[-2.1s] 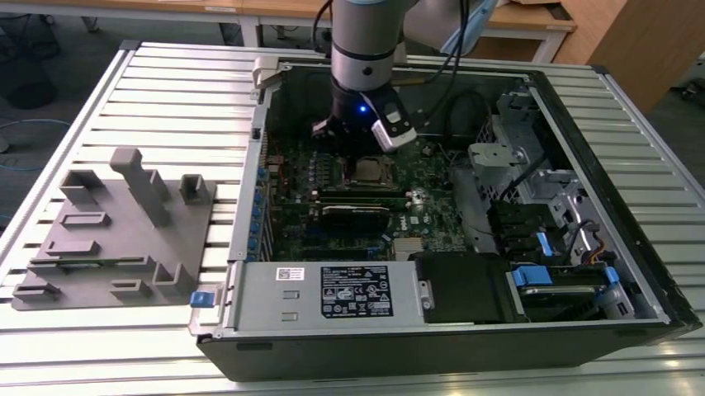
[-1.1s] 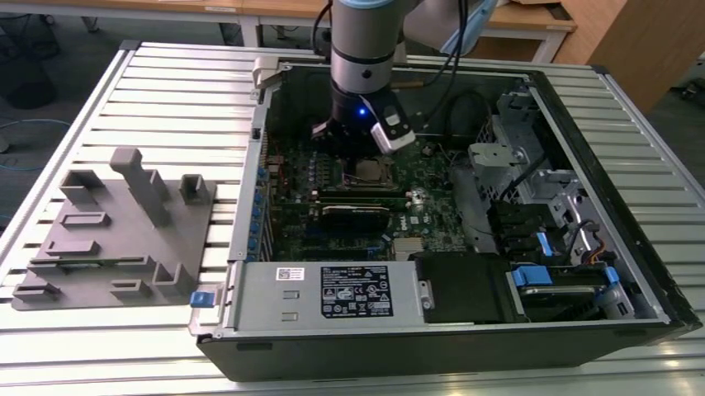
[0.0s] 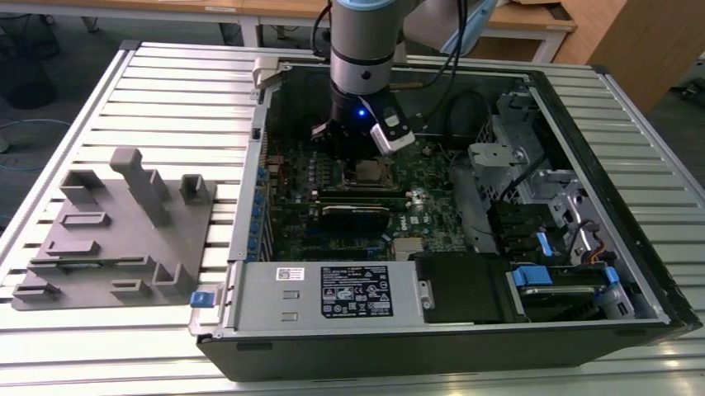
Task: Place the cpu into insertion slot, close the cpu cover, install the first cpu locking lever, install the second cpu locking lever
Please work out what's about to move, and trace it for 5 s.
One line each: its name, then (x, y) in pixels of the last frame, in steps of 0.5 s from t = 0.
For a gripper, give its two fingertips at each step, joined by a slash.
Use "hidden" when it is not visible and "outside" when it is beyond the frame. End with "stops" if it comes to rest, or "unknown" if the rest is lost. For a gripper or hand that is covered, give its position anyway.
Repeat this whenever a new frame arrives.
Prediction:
gripper: (351, 179)/(351, 179) (351, 179)/(350, 179) (351, 177)/(351, 177) (351, 174)/(351, 174) (352, 170)/(351, 170) (352, 169)/(352, 169) (355, 170)/(354, 170) (363, 170)/(363, 170) (371, 170)/(370, 170) stops

